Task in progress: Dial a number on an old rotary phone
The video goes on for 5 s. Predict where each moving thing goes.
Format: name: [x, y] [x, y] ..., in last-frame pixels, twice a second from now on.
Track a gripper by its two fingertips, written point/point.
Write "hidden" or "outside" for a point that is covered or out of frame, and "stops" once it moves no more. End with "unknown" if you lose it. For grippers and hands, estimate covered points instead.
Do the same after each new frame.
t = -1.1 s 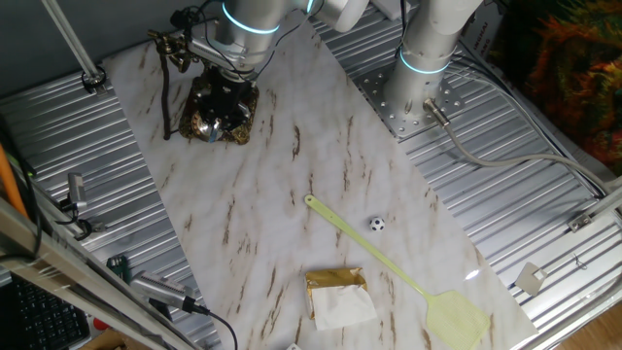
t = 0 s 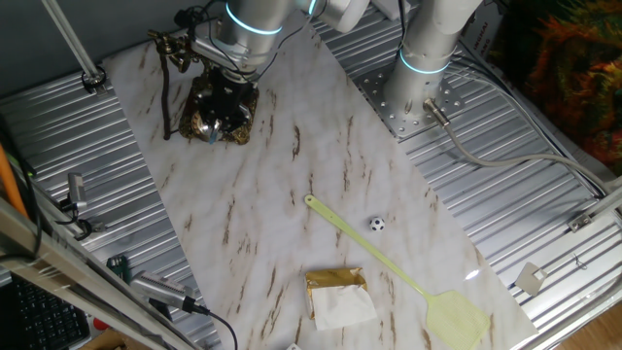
blue translucent pen: [214, 135] [213, 136] [212, 139] [212, 139] [212, 140] [211, 140] [209, 142] [209, 142] [207, 140] [195, 146] [200, 148]
gripper: [216, 139]/[213, 138] [215, 141]/[212, 139] [214, 143]/[211, 141] [214, 143]/[211, 141] [214, 144]/[211, 142] [214, 144]/[211, 142] [212, 146]/[209, 145] [208, 145]/[205, 144] [211, 143]/[208, 141] [191, 151]/[188, 149] [206, 149]/[202, 148]

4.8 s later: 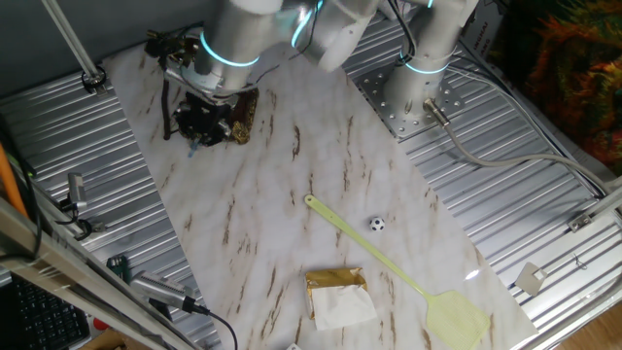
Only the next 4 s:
blue translucent pen: [194, 146] [203, 152] [203, 158] [209, 154] [222, 148] [231, 152] [236, 156] [238, 164] [243, 184]
gripper: [198, 147]/[195, 146] [198, 166]/[195, 164] [204, 161]/[202, 159] [215, 152]/[212, 150] [223, 147]/[220, 146] [236, 154]/[233, 153] [238, 158]/[236, 156] [238, 159]/[236, 157] [244, 163]/[230, 152]

